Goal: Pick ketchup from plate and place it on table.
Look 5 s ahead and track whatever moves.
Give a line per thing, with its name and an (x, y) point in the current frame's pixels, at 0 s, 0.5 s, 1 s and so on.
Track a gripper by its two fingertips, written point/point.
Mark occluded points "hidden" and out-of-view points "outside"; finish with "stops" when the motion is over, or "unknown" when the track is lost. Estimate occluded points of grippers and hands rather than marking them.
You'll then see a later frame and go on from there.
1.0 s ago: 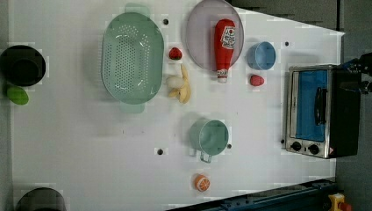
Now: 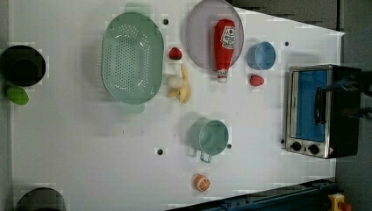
red ketchup bottle: (224, 48) (224, 48) (224, 48) (225, 47) (226, 45) (227, 44) (231, 40) (269, 38) (317, 47) (307, 84) (287, 106)
black robot gripper: (325, 89)/(337, 112) (271, 77)/(289, 92) (243, 66)/(262, 74) (231, 59)/(249, 63) (220, 54)/(236, 56) (212, 49)/(227, 50) (217, 46)/(231, 47) (252, 40)/(267, 42) (298, 48)/(313, 49) (290, 83)/(304, 86) (272, 105)/(286, 108)

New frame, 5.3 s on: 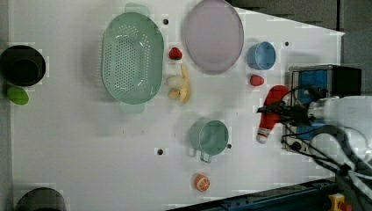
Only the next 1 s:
red ketchup bottle: (272, 112) (243, 111) (237, 114)
black robot gripper: (257, 111)/(271, 114) (239, 109)/(254, 119) (248, 101)/(263, 114)

